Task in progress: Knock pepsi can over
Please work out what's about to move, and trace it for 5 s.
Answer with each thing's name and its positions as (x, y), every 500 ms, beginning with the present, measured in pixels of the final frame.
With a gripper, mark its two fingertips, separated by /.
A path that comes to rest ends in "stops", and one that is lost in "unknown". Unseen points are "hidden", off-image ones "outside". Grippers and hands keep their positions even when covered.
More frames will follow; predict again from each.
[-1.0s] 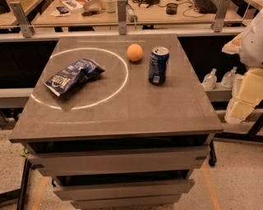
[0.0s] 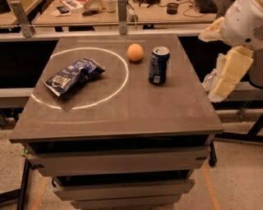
robot gripper: (214, 99)/(200, 37) (194, 84)/(184, 39) (185, 80)/(184, 49) (185, 77)/(187, 48) (185, 74)/(190, 48) (180, 74)/(189, 45) (175, 73)/(187, 42) (169, 78)/(181, 49) (164, 82)/(175, 54) (157, 82)/(169, 55) (151, 78)/(163, 55)

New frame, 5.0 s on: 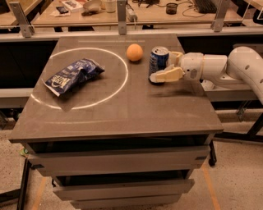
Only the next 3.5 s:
blue pepsi can: (159, 66) (159, 65) (160, 58) (161, 53) (162, 56) (159, 64) (155, 72) (154, 79)
robot gripper: (151, 78)/(163, 55) (149, 70)/(157, 57) (150, 63)/(156, 50) (151, 61)/(155, 46) (155, 68)/(154, 51) (156, 77)/(153, 59) (154, 84)/(152, 68) (153, 92)/(151, 75)

